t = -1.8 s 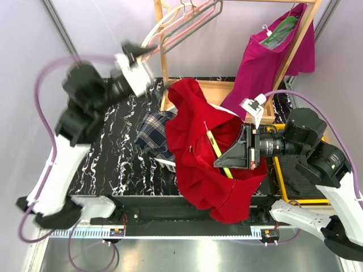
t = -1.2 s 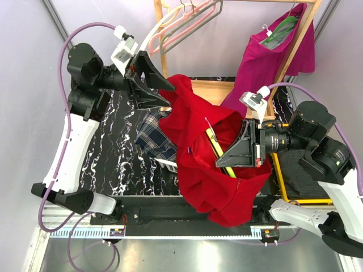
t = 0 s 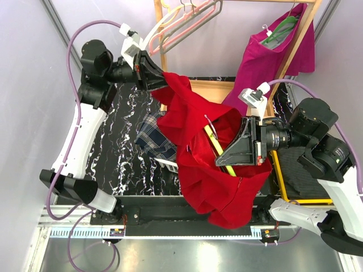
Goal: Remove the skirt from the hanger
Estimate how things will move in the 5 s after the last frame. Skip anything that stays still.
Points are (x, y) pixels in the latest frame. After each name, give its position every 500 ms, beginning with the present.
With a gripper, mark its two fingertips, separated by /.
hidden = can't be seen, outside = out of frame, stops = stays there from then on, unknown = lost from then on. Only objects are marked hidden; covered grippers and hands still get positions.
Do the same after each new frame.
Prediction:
red pleated skirt: (212, 153) (205, 143) (206, 141) (215, 154) (209, 149) (200, 144) (197, 143) (196, 142) (197, 145) (198, 147) (184, 137)
yellow-green hanger: (217, 146) (219, 138) (222, 128) (224, 136) (208, 126) (195, 118) (193, 120) (190, 121) (188, 124) (189, 129) (181, 115)
robot's left gripper: (175, 81)/(175, 82) (157, 43)/(157, 43) (144, 68)/(144, 68) (139, 100)/(142, 117) (152, 78)/(153, 115) (165, 78)/(171, 113) (188, 90)/(190, 124) (185, 88)/(187, 124) (188, 108)/(187, 131) (189, 114)/(188, 127) (179, 116)/(181, 128)
robot's right gripper: (215, 160)/(215, 160) (221, 165)/(221, 165) (241, 162)/(241, 162) (268, 164)/(268, 164) (222, 138)/(222, 138) (214, 133)/(214, 133) (209, 135)/(209, 135) (206, 134)/(206, 134) (202, 133)/(202, 133) (200, 131)/(200, 129) (230, 102)/(244, 89)

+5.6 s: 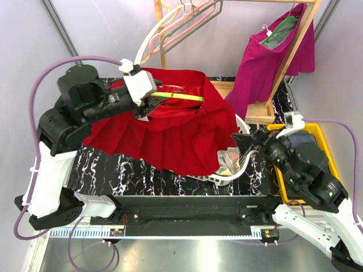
red pleated skirt: (164, 123) (162, 115) (162, 122) (165, 127) (164, 128) (167, 123) (194, 108) (177, 122) (181, 144) stops
yellow-green hanger: (168, 95) (156, 90) (157, 97) (167, 96) (168, 96) (161, 98) (152, 93) (159, 100) (168, 159) (166, 163) (166, 163)
robot's left gripper: (163, 84)/(168, 97) (150, 77)/(157, 91) (153, 85)/(159, 98) (165, 86)/(171, 98) (164, 87)/(170, 99) (162, 89)/(168, 101) (166, 85)/(172, 98) (176, 83)/(181, 95) (186, 68)/(186, 68) (182, 104)/(182, 104) (166, 161)/(166, 166)
robot's right gripper: (233, 133)/(250, 131) (228, 139)/(248, 137) (233, 113)/(251, 108) (210, 91)/(223, 87) (201, 90)/(205, 90) (206, 81)/(206, 81) (214, 30)/(214, 30) (158, 64)/(158, 64) (191, 72)/(211, 58) (210, 115)/(224, 105) (201, 136)/(216, 130)

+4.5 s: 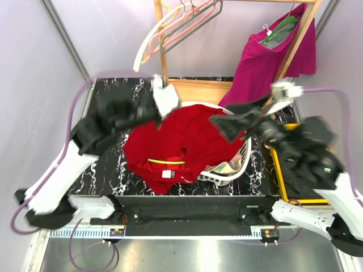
red pleated skirt: (181, 146) (181, 146) (181, 146) (181, 146) (181, 146) (181, 145) (181, 142) (190, 122) (189, 123) stops
yellow-green hanger: (166, 163) (166, 163) (166, 163) (166, 163) (166, 163) (168, 159) (172, 144) (175, 125) (174, 125) stops
robot's left gripper: (182, 104)/(182, 105) (166, 161)/(166, 166) (179, 166)/(178, 170) (185, 156)/(183, 165) (184, 158)/(183, 168) (183, 164)/(183, 167) (185, 153)/(185, 153) (188, 120)/(188, 121) (189, 130)/(189, 130) (185, 127)/(185, 127) (183, 122)/(183, 122)
robot's right gripper: (210, 115)/(224, 105) (201, 136)/(216, 130) (206, 135)/(221, 128) (205, 136)/(220, 131) (205, 136)/(220, 131) (208, 135)/(223, 130) (210, 136)/(225, 131) (210, 136)/(224, 131) (204, 129)/(219, 125) (200, 123)/(214, 124) (200, 113)/(206, 115)

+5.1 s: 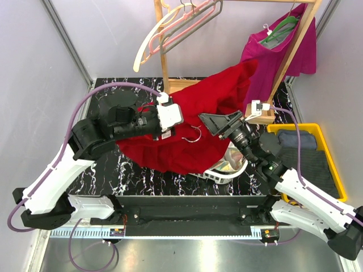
red pleated skirt: (188, 125) (193, 128) (196, 124) (197, 124) (199, 124) (200, 125) (200, 125) (199, 126) (190, 121) (198, 84) (197, 90)
yellow-green hanger: (171, 124) (172, 130) (172, 128) (174, 130) (178, 134) (181, 135) (178, 133) (173, 129) (172, 116) (187, 71) (184, 85)
robot's left gripper: (183, 121)/(183, 121) (182, 127)/(182, 127) (180, 125)/(180, 125) (178, 111)/(184, 138) (182, 118)/(187, 141) (186, 131)/(188, 138) (183, 132)/(183, 132) (178, 131)/(178, 132) (174, 118)/(175, 118) (191, 67)/(191, 67) (186, 84)/(186, 84)
robot's right gripper: (200, 113)/(206, 114) (206, 110)/(208, 108) (206, 98)/(206, 98) (206, 96)/(206, 96) (204, 96)/(204, 96) (202, 93)/(202, 93) (202, 93)/(202, 93) (201, 99)/(206, 99) (206, 113)/(212, 106) (161, 148)/(173, 133) (249, 93)/(269, 81)

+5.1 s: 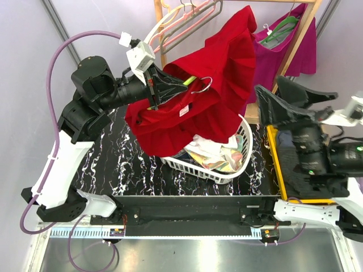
red pleated skirt: (197, 91) (194, 93) (190, 97) (198, 89) (198, 104) (194, 105) (200, 92) (205, 74) (222, 76) (222, 74) (238, 73)
yellow-green hanger: (183, 87) (181, 92) (178, 97) (178, 97) (178, 108) (183, 103) (192, 81) (192, 59) (194, 67) (194, 68) (196, 56)
robot's left gripper: (187, 84)/(187, 85) (184, 94)/(184, 94) (183, 96)/(183, 96) (183, 96)/(183, 96) (186, 109)/(186, 109) (188, 98)/(188, 98) (199, 81)/(199, 81) (198, 50)/(198, 50) (202, 61)/(203, 62) (201, 62)/(201, 62) (203, 39)/(204, 40)
robot's right gripper: (253, 84)/(274, 75) (203, 59)/(228, 56) (220, 56)/(222, 57) (218, 44)/(219, 44) (235, 32)/(237, 32) (183, 129)/(199, 113) (143, 166)/(156, 142) (171, 129)/(193, 121) (149, 113)/(164, 108) (181, 126)/(181, 126) (213, 146)/(213, 146)

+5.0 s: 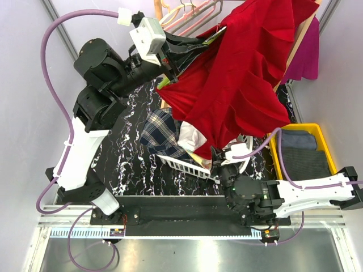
red pleated skirt: (238, 74) (241, 71) (234, 132) (232, 135) (232, 137) (233, 136) (238, 126) (234, 118) (211, 113) (209, 110) (208, 110)
yellow-green hanger: (197, 54) (190, 76) hidden hidden hidden hidden hidden (210, 129) (181, 116) (182, 111) (180, 113)
white laundry basket: (205, 142) (205, 142) (204, 142) (204, 142) (204, 142) (204, 142) (212, 139) (216, 139) stops
navy plaid garment: (163, 133) (163, 133) (163, 131) (163, 131) (163, 131) (163, 131) (172, 141) (176, 146) stops
robot's left gripper: (203, 39)/(204, 40) (178, 6)/(178, 6) (76, 11)/(76, 11) (181, 97)/(181, 97) (163, 91)/(163, 91) (157, 91)/(157, 91) (153, 90)/(153, 90) (155, 94)/(155, 94) (171, 114)/(171, 114) (181, 140)/(181, 140) (171, 125)/(171, 125)
robot's right gripper: (213, 146)/(213, 146) (241, 139)/(241, 139) (207, 141)/(215, 139) (235, 88)/(264, 93) (204, 101)/(225, 99) (208, 118)/(227, 117) (216, 119)/(216, 119) (215, 85)/(215, 85) (209, 72)/(209, 72) (205, 65)/(205, 65) (202, 68)/(202, 68)

